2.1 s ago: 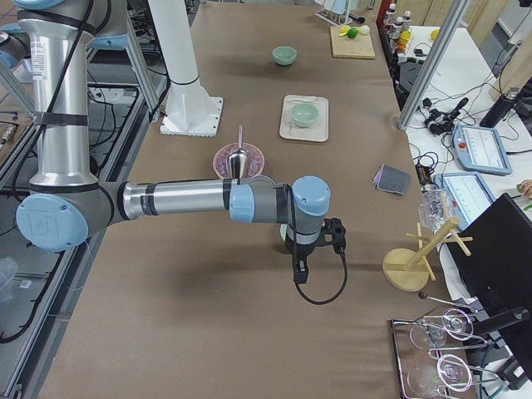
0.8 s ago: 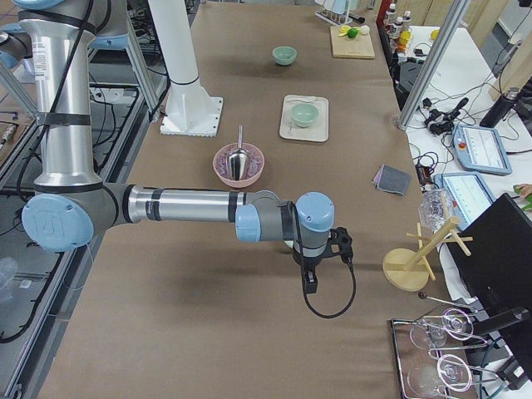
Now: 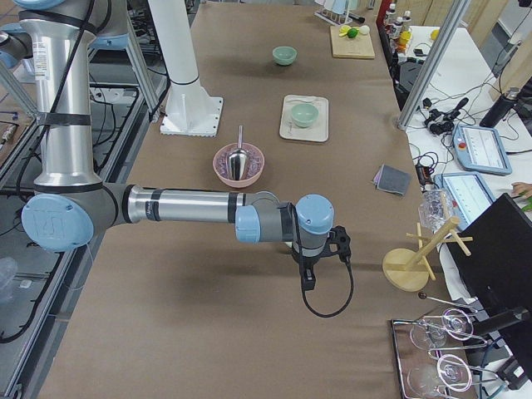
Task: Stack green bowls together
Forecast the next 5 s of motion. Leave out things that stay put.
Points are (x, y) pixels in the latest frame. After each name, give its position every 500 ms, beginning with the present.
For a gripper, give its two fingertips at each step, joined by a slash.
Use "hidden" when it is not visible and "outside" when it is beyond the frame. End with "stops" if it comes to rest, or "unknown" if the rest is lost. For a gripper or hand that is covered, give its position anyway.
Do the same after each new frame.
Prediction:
green bowl: (296, 234) (296, 234) (296, 234) hidden hidden hidden hidden hidden hidden (304, 109) (304, 110)
right gripper: (308, 290)/(308, 287) (308, 278)/(307, 273) (307, 267)/(306, 260) (305, 268)/(304, 260) (304, 268)/(303, 261) (306, 236)/(305, 230) (308, 197)/(308, 193) (307, 168)/(306, 164) (302, 143)/(302, 140) (298, 119)/(298, 116) (298, 116)/(297, 112)
left gripper: outside outside outside outside outside outside (284, 11)/(287, 11) (285, 15)/(287, 15) (286, 21)/(288, 21) (287, 28)/(289, 28) (286, 35)/(289, 35)

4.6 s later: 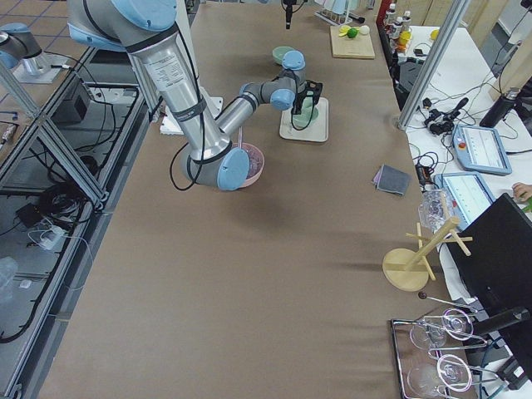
green bowl: (284, 56) (284, 56) (284, 56) (284, 56) (290, 64) (297, 72) (303, 80) (303, 89) (303, 98) (303, 102) (304, 105)
right gripper: (297, 115)/(297, 111) (298, 116)/(297, 112) (299, 118)/(298, 113) (301, 122)/(299, 117) (302, 138)/(301, 134) (304, 156)/(303, 151) (305, 173)/(304, 168) (302, 186)/(301, 182) (299, 200)/(299, 196) (300, 211)/(299, 207) (300, 221)/(299, 217)
left gripper: (287, 29)/(289, 29) (286, 37)/(289, 37) (285, 44)/(288, 44) (284, 51)/(287, 51) (289, 59)/(291, 59) (294, 68)/(296, 68) (298, 76)/(300, 76) (299, 83)/(301, 83) (299, 90)/(301, 90) (296, 78)/(298, 78) (293, 64)/(296, 64)

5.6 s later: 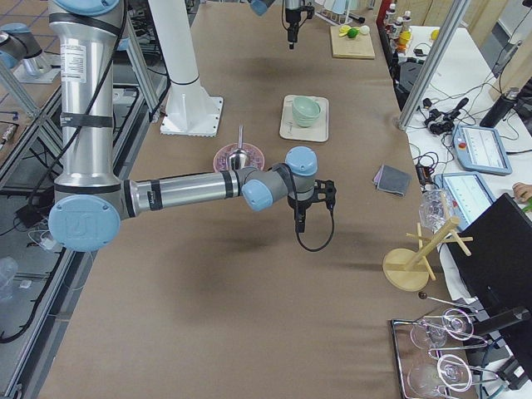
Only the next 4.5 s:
right gripper: (300, 233)/(299, 229) (298, 249)/(298, 245) (298, 259)/(298, 255) (300, 259)/(300, 255) (302, 259)/(302, 254) (303, 258)/(303, 254) (304, 257)/(304, 253) (305, 256)/(305, 252) (298, 253)/(298, 249) (293, 252)/(293, 248)

